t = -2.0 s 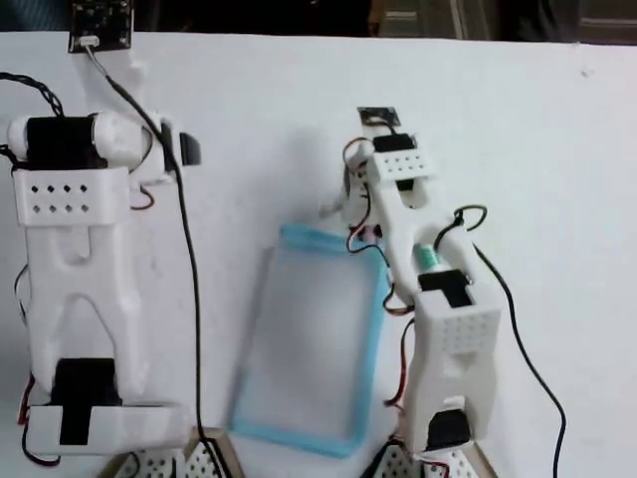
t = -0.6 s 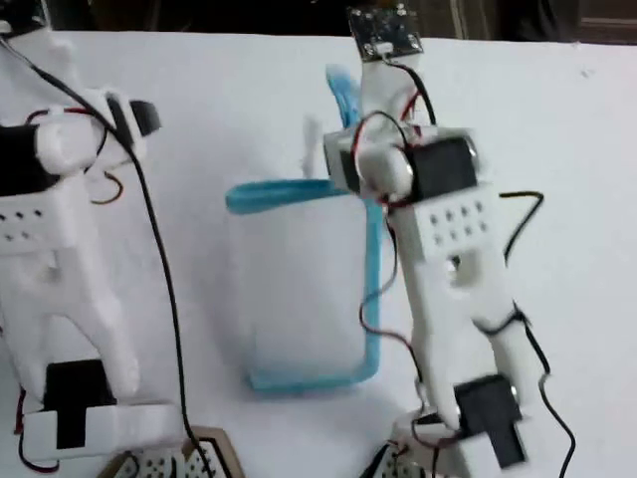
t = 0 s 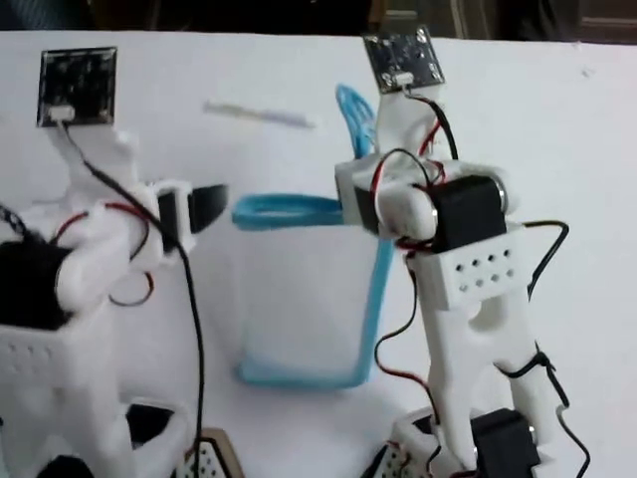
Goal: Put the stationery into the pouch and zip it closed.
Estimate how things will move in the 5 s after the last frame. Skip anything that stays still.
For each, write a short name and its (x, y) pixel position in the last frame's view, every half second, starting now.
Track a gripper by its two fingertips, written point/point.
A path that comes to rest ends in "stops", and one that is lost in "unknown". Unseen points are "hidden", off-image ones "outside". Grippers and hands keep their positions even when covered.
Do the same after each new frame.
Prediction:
translucent zip pouch with blue trim: (311, 290) (313, 297) (315, 304) (317, 312) (320, 314) (320, 314) (315, 314) (276, 256) (225, 201) (170, 206) (161, 203)
left gripper: (227, 187)/(169, 189) (225, 202)/(165, 199) (224, 217)/(161, 210) (222, 232)/(156, 220) (265, 249)/(194, 236) (286, 247)/(232, 233) (273, 257)/(253, 249) (219, 221)/(209, 217) (157, 188)/(147, 186) (103, 207)/(93, 206) (96, 208)/(86, 206)
right gripper: (362, 194)/(380, 191) (366, 204)/(388, 200) (370, 213)/(395, 208) (374, 223)/(402, 217) (379, 238)/(407, 231) (379, 239)/(407, 232) (373, 241)/(402, 234) (407, 240)/(461, 230) (448, 227)/(526, 216) (442, 176)/(503, 170) (316, 160)/(349, 133)

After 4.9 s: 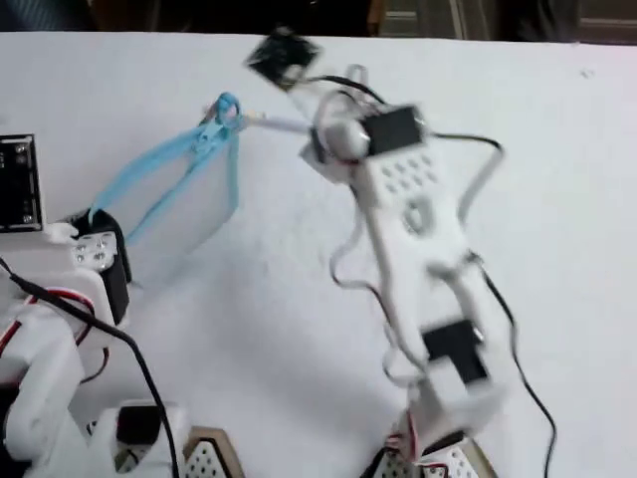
translucent zip pouch with blue trim: (167, 201) (134, 211) (134, 211) (122, 214) stops
left gripper: (99, 210)/(90, 209) (80, 197)/(70, 195) (80, 196)/(70, 194) (66, 197)/(56, 195) stops
right gripper: (320, 159)/(356, 133) (301, 161)/(320, 129) (302, 177)/(309, 141) (301, 183)/(304, 146) (277, 148)/(290, 122) (278, 142)/(293, 120) (288, 146)/(301, 125) (294, 145)/(306, 126) (286, 124)/(299, 109) (300, 140)/(311, 125) (303, 130)/(321, 114)

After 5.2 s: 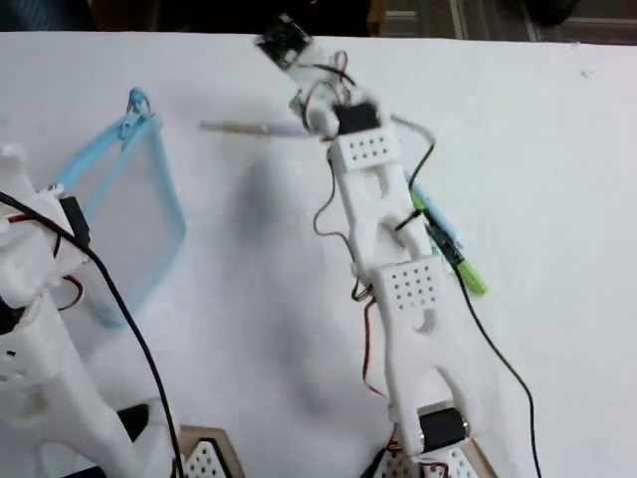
translucent zip pouch with blue trim: (119, 216) (119, 216) (119, 216) (119, 216) (116, 212) (111, 206) (110, 206) (110, 207) (132, 212) (148, 212) (158, 215)
cream and lavender pen: (257, 128) (253, 143) (251, 158) (252, 161) (258, 177) (265, 197) (264, 205) (261, 213) (313, 67) (363, 12) (238, 11)
left gripper: (63, 195)/(53, 193) (63, 195)/(53, 193) (63, 195)/(53, 193) (63, 195)/(53, 193) (58, 200)/(48, 198) (53, 206)/(43, 205) (52, 208)/(42, 207) (52, 208)/(42, 207) (72, 208)/(62, 207) (90, 207)/(80, 206) (101, 207)/(91, 206)
right gripper: (305, 113)/(323, 99) (300, 149)/(314, 132) (301, 171)/(309, 143) (282, 167)/(294, 147) (286, 181)/(297, 159) (297, 202)/(305, 174) (286, 216)/(292, 191) (279, 215)/(284, 197) (329, 108)/(341, 100) (349, 67)/(374, 57) (222, 70)/(248, 62)

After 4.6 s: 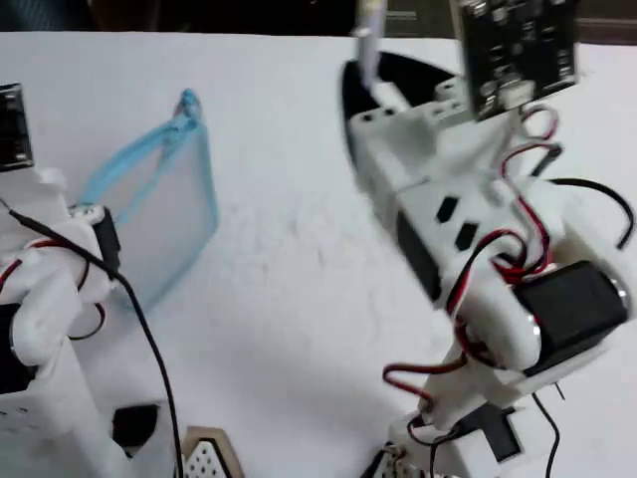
translucent zip pouch with blue trim: (150, 212) (160, 215) (165, 218) (164, 221) (162, 227) (166, 220) (168, 214) stops
cream and lavender pen: (372, 8) (205, 11) (147, 28) (148, 48) (157, 118) (189, 96) (306, 89) (367, 180) (352, 257) (338, 285) (336, 292)
left gripper: (93, 206)/(83, 205) (103, 207)/(93, 206) (108, 209)/(98, 208) (108, 207)/(99, 206) stops
right gripper: (351, 63)/(379, 53) (190, 72)/(215, 64) (133, 91)/(158, 85) (143, 113)/(164, 106) (160, 143)/(177, 133) (189, 103)/(207, 96) (304, 94)/(321, 88) (364, 176)/(379, 170) (343, 247)/(359, 240) (333, 292)/(353, 277) (337, 285)/(363, 265)

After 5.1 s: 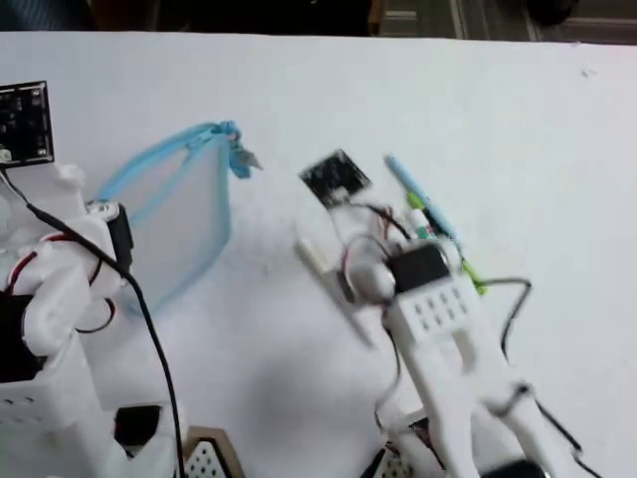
cream and lavender pen: (335, 293) (335, 293) (335, 291) (339, 254) (262, 68) (183, 108) hidden hidden hidden hidden hidden
white eraser: (396, 223) hidden (396, 223) hidden hidden hidden (396, 223) (396, 223) (391, 219) (384, 214) hidden
right gripper: (337, 281)/(364, 260) (297, 253)/(321, 239) (308, 261)/(324, 252) (318, 215)/(333, 209) (279, 14)/(301, 4) (186, 44)/(216, 46) (131, 151)/(181, 126) (312, 144)/(352, 131) (357, 170)/(387, 158) (368, 204)/(389, 192) (342, 176)/(363, 163)

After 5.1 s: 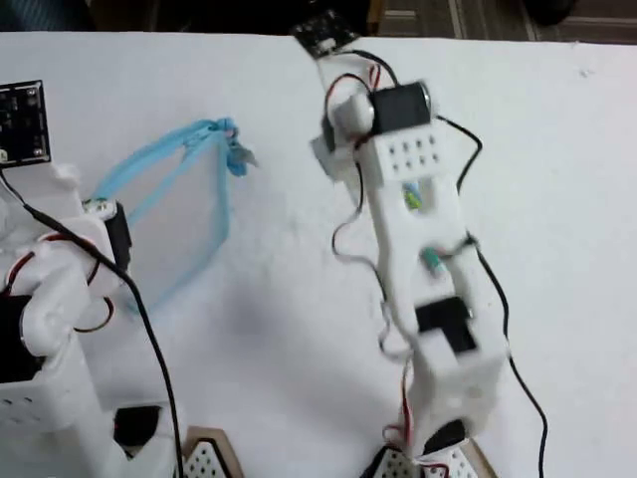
green and white glue stick: (426, 247) hidden hidden hidden (428, 244) hidden (428, 249) (424, 253) (404, 271) (379, 262) (360, 231)
lime green and black marker: (447, 243) (447, 243) (447, 243) (447, 243) (447, 243) hidden (447, 243) (445, 244) (429, 254) (419, 257) (420, 256)
light blue pen: (423, 201) (423, 201) (423, 201) (423, 201) (423, 201) hidden (421, 203) hidden hidden (401, 213) hidden
right gripper: (335, 167)/(356, 154) (295, 267)/(317, 250) (237, 224)/(265, 204) (179, 180)/(214, 158) (204, 170)/(240, 147) (352, 208)/(382, 187) (401, 235)/(427, 220) (407, 248)/(429, 237) (387, 262)/(409, 250) (361, 252)/(383, 239) (342, 223)/(364, 210)

